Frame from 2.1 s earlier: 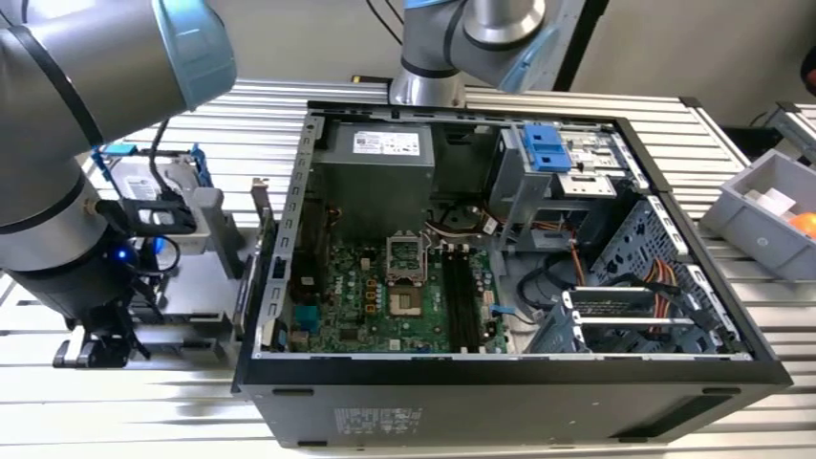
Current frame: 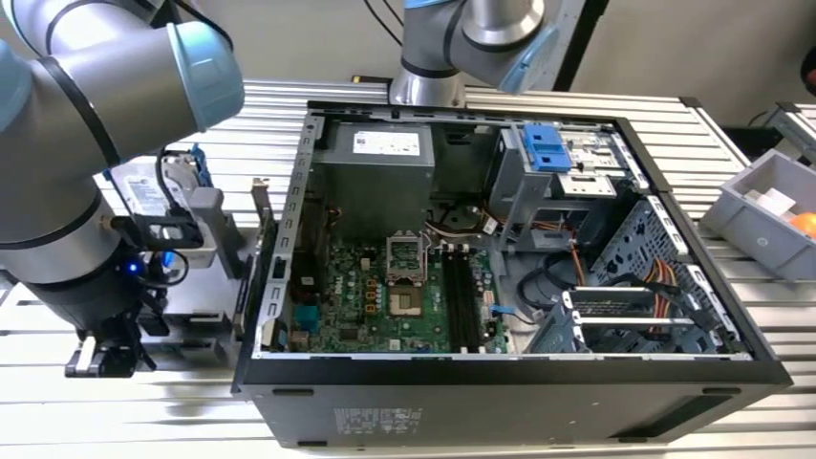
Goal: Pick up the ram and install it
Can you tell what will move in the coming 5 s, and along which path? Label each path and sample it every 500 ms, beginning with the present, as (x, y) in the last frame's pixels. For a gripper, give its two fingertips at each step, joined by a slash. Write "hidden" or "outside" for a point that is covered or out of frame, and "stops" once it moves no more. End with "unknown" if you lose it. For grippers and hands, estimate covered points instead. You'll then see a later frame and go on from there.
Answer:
gripper: (162, 313)/(132, 389) (163, 313)/(133, 389) (163, 313)/(133, 388) (163, 313)/(133, 388) (163, 313)/(133, 389) (159, 328)/(140, 377) (153, 354)/(153, 354) stops

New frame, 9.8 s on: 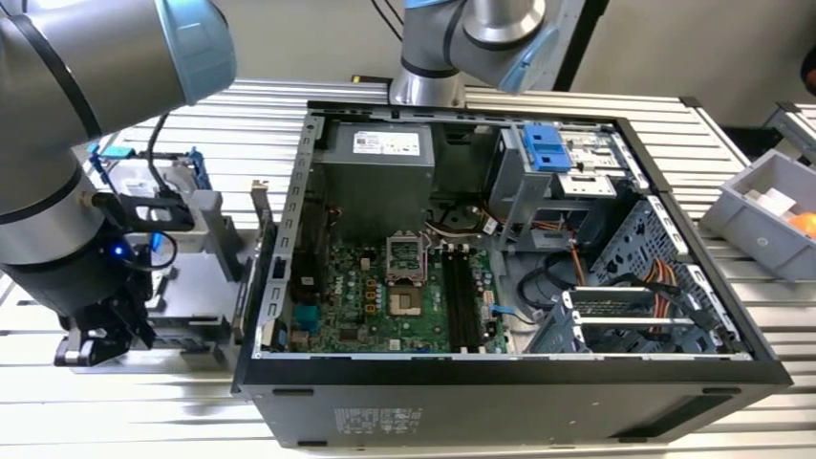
RAM stick: (140, 342) (139, 340) (137, 339) (135, 335) (133, 332) (130, 329) (127, 326) (125, 324) (123, 321) (121, 319) (119, 316)
gripper: (143, 345)/(143, 345) (142, 344)/(142, 344) (140, 342)/(140, 342) (137, 339)/(137, 339) (135, 336)/(135, 336) (132, 333)/(132, 333) (129, 330)/(129, 330) (126, 327)/(126, 327) (123, 324)/(123, 324) (121, 322)/(121, 322) (119, 319)/(119, 319)

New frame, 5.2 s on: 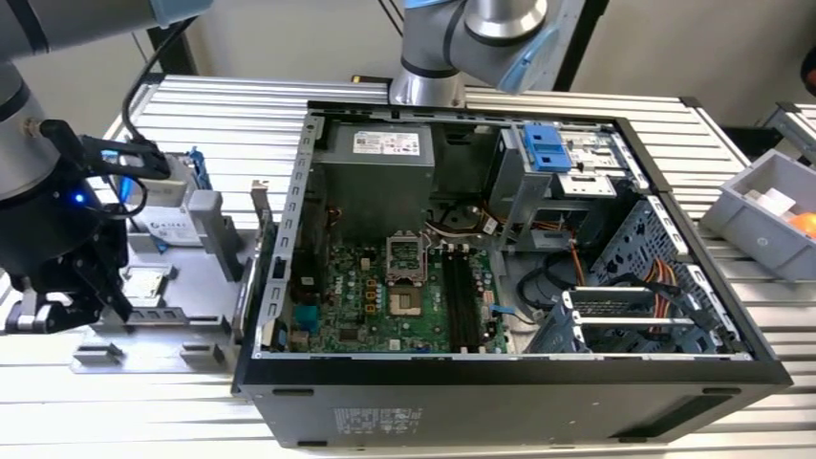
RAM stick: (119, 315) (116, 312) (114, 309) (113, 307) (111, 304) (110, 302) (108, 300) (105, 297) (102, 294) (100, 291) (97, 288)
gripper: (118, 318)/(118, 318) (115, 316)/(115, 316) (113, 313)/(113, 313) (111, 311)/(111, 311) (109, 309)/(109, 309) (106, 306)/(106, 306) (104, 303)/(104, 303) (101, 300)/(101, 300) (98, 297)/(98, 297) (95, 293)/(95, 293) (92, 290)/(92, 290)

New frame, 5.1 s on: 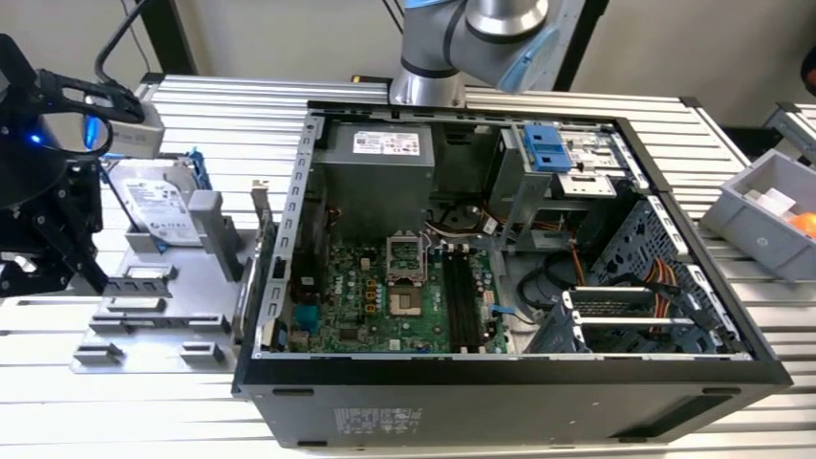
RAM stick: (97, 287) (94, 284) (91, 280) (88, 277) (85, 273) (82, 270) (79, 266) (76, 263) (74, 260) (71, 256) (69, 252)
gripper: (91, 290)/(91, 290) (89, 287)/(89, 287) (86, 284)/(86, 284) (83, 280)/(83, 280) (79, 277)/(79, 277) (76, 273)/(76, 273) (73, 270)/(73, 270) (70, 267)/(70, 267) (67, 264)/(67, 264) (64, 259)/(64, 259) (61, 256)/(61, 256)

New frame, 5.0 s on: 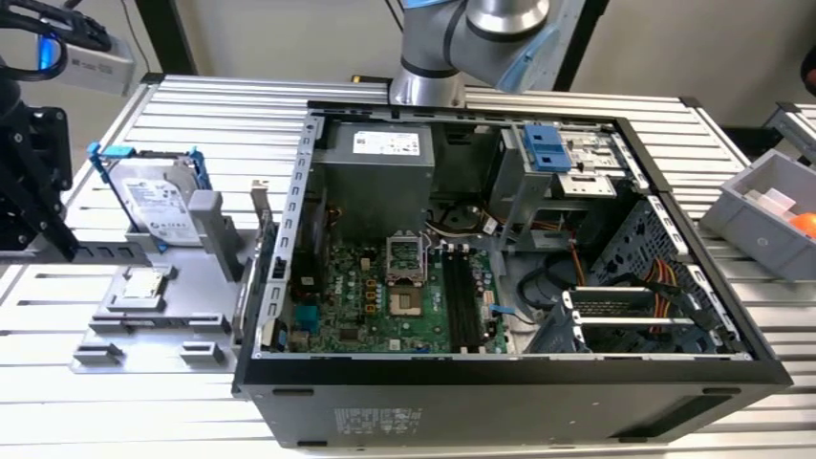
RAM stick: (69, 252) (66, 249) (63, 244) (60, 240) (57, 238) (55, 236) (54, 235) (54, 235) (56, 235) (62, 235) (69, 235)
gripper: (61, 256)/(61, 256) (57, 252)/(57, 252) (53, 247)/(53, 247) (49, 243)/(49, 243) (46, 240)/(46, 240) (44, 238)/(44, 238) (44, 237)/(44, 237) (44, 237)/(44, 237) (45, 237)/(45, 237) (52, 237)/(52, 237) (60, 237)/(60, 237)

